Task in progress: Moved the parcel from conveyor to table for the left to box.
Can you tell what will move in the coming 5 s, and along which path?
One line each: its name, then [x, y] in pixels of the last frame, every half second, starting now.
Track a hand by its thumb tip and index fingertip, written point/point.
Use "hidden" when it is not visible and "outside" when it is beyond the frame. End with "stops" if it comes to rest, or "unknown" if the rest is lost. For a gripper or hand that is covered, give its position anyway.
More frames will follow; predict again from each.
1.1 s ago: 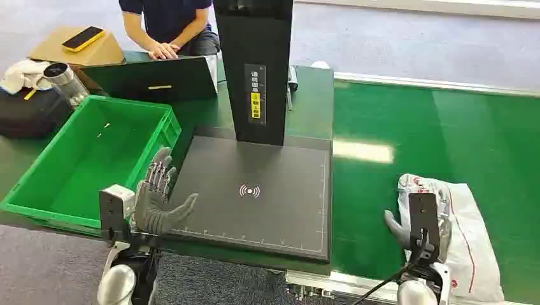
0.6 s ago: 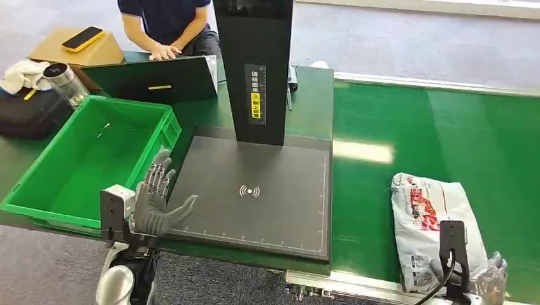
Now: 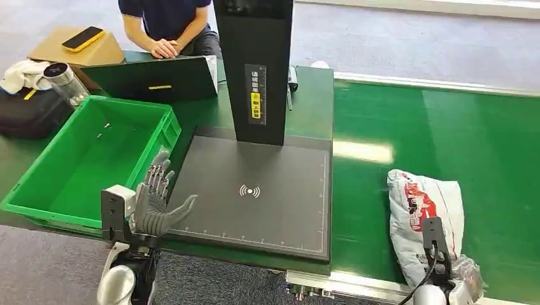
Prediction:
white parcel bag with red print: [426, 229] [429, 223] [386, 198] [344, 173] [297, 187] [271, 197] [278, 189] [282, 190] [282, 190] [282, 190] [286, 192]
left robot hand: [197, 195]/[167, 150] [195, 195]/[166, 151] [198, 190]/[170, 145] [202, 185]/[175, 139] [207, 186]/[180, 140] [209, 188]/[182, 144] [206, 191]/[179, 148] [208, 190]/[182, 147] [225, 195]/[204, 150] [266, 200]/[257, 161] [287, 202]/[282, 176]
right robot hand: [430, 256]/[456, 257] [439, 247]/[462, 239] [402, 215]/[426, 202] [366, 183]/[389, 164] [321, 196]/[332, 175] [302, 201]/[308, 171] [319, 183]/[338, 136] [324, 189]/[356, 137] [355, 184]/[402, 135] [378, 187]/[428, 145] [389, 191]/[441, 153]

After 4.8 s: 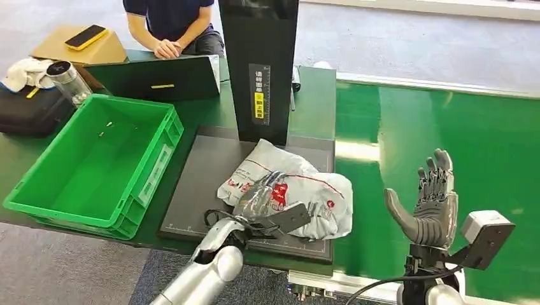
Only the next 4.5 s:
white parcel bag with red print: [284, 192] [288, 193] [278, 177] [236, 133] [227, 127] [144, 94] [126, 120] [108, 145] [103, 154] [108, 155]
left robot hand: [288, 205]/[283, 173] [285, 199]/[281, 182] [260, 184]/[248, 169] [212, 158]/[191, 145] [201, 154]/[181, 143] [131, 137]/[98, 126] [123, 140]/[92, 131] [115, 144]/[85, 136] [107, 140]/[74, 125] [99, 130]/[62, 107]
right robot hand: [388, 190]/[440, 150] [391, 194]/[443, 157] [391, 193]/[442, 156] [394, 191]/[445, 156] [394, 191]/[446, 156] [397, 195]/[447, 162] [394, 195]/[444, 163] [391, 195]/[440, 164] [389, 196]/[438, 165] [390, 199]/[439, 169]

